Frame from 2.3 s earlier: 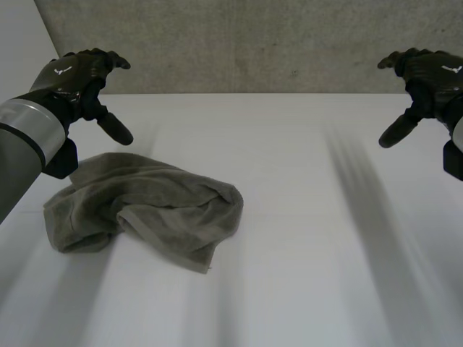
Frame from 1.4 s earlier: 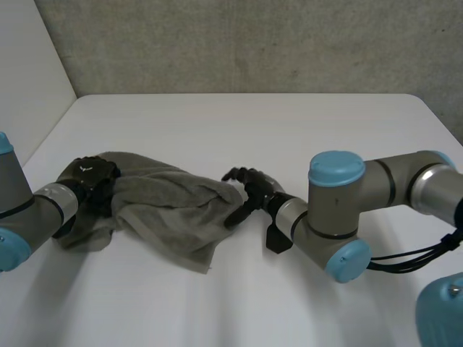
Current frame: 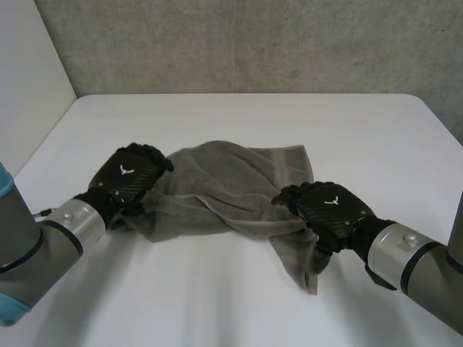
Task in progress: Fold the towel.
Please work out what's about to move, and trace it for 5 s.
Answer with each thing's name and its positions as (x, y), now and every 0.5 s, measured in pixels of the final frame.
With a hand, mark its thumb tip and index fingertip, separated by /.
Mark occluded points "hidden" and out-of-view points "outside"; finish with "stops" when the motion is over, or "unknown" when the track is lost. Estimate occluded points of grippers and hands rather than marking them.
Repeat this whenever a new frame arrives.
grey towel: (221, 202) (223, 204) (225, 205) (229, 209) (231, 213) (231, 215) (231, 215) (231, 215) (239, 186) (233, 198) (229, 206)
left hand: (140, 212)/(171, 168) (132, 214)/(155, 178) (123, 216)/(140, 189) (111, 245)/(134, 210) (107, 271)/(137, 224) (108, 271)/(142, 212) (109, 262)/(139, 213) (111, 253)/(132, 229) (119, 160)/(130, 139) (118, 201)/(130, 176) (116, 236)/(135, 194)
right hand: (316, 269)/(273, 202) (324, 254)/(291, 208) (332, 240)/(308, 215) (338, 246)/(315, 222) (340, 249)/(321, 229) (343, 232)/(329, 220) (345, 226)/(333, 215) (345, 231)/(332, 220) (339, 159)/(325, 145) (329, 208)/(314, 196) (320, 234)/(305, 224)

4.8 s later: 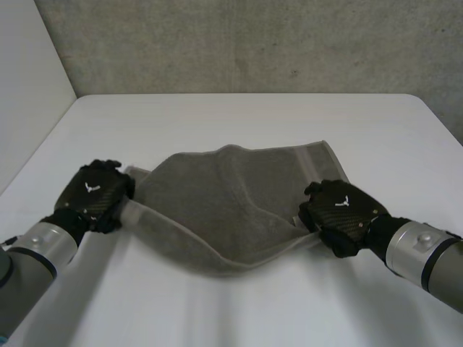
grey towel: (230, 205) (227, 207) (221, 211) (214, 208) (207, 204) (200, 201) (205, 207) (206, 209) stops
left hand: (118, 226)/(130, 198) (114, 251)/(141, 188) (140, 263)/(155, 236) (122, 249)/(135, 223) (105, 235)/(116, 211) (87, 221)/(96, 198) (90, 218)/(101, 195) (92, 219)/(102, 196) (92, 221)/(103, 198) stops
right hand: (323, 237)/(308, 226) (315, 230)/(301, 220) (313, 237)/(300, 227) (312, 231)/(297, 218) (312, 225)/(294, 209) (311, 218)/(291, 200) (315, 257)/(284, 233) (314, 259)/(283, 237) (313, 253)/(285, 234) (316, 252)/(288, 235) (317, 262)/(286, 242)

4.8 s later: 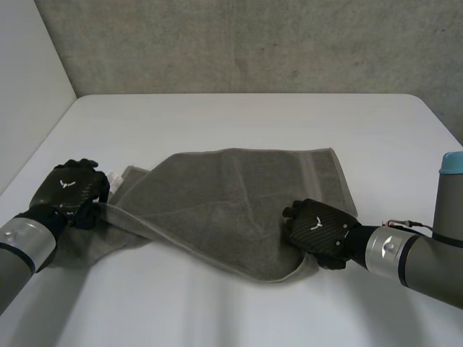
grey towel: (207, 210) (207, 212) (207, 212) (207, 212) (208, 214) (212, 208) (215, 201) (219, 198) (225, 200) (231, 202) (230, 119)
left hand: (93, 223)/(103, 200) (93, 223)/(104, 201) (93, 223)/(104, 201) (93, 224)/(104, 202) (95, 226)/(106, 203) (103, 212)/(113, 190) (111, 198)/(121, 176) (117, 193)/(126, 172) (120, 202)/(130, 181) (122, 212)/(133, 190) outside
right hand: (318, 262)/(288, 239) (314, 262)/(284, 245) (313, 265)/(281, 245) (315, 260)/(289, 243) (320, 287)/(277, 260) (326, 254)/(293, 233) (331, 221)/(309, 205) (339, 208)/(324, 193) (351, 223)/(336, 203) (362, 239)/(348, 213) outside

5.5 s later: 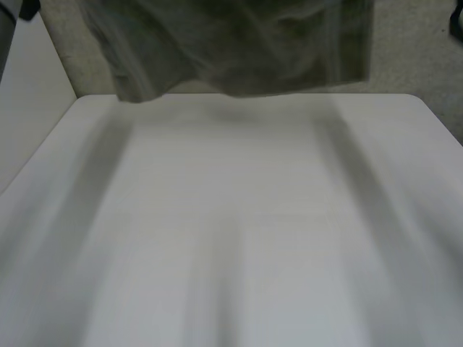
grey towel: (230, 36) (229, 141) (233, 190) (238, 198) (235, 201) (234, 201) (234, 201) (233, 199) (233, 196) (232, 193) (231, 191)
left hand: outside (104, 207)/(114, 184) (107, 208)/(117, 185) (105, 204)/(117, 182) (98, 202)/(116, 177) (87, 206)/(112, 180) (93, 206)/(105, 188) (94, 196)/(103, 180) (93, 185)/(102, 167) (93, 174)/(101, 154) (101, 173)/(109, 142)
right hand: outside (377, 202)/(362, 190) (385, 196)/(371, 184) (388, 191)/(374, 179) (374, 196)/(360, 185) (373, 199)/(359, 188) (376, 200)/(361, 189) (375, 193)/(359, 179) (374, 183)/(357, 167) (373, 173)/(354, 156) (362, 171)/(343, 148)

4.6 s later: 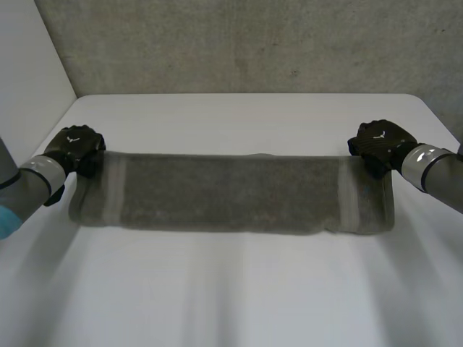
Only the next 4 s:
grey towel: (232, 192) (230, 190) (229, 189) (229, 189) (237, 191) (255, 193) (257, 196) (249, 198) (240, 200)
left hand: (93, 171)/(101, 151) (103, 174)/(111, 139) (100, 173)/(106, 125) (94, 181)/(99, 124) (107, 200)/(110, 139) (106, 203)/(110, 142) (107, 204)/(111, 143) (108, 204)/(114, 142) (110, 203)/(116, 141)
right hand: (373, 171)/(354, 153) (359, 171)/(340, 147) (359, 164)/(336, 124) (368, 187)/(341, 129) (376, 229)/(355, 181) (407, 214)/(395, 188) (366, 207)/(355, 188) (276, 207)/(261, 184) (187, 207)/(167, 181)

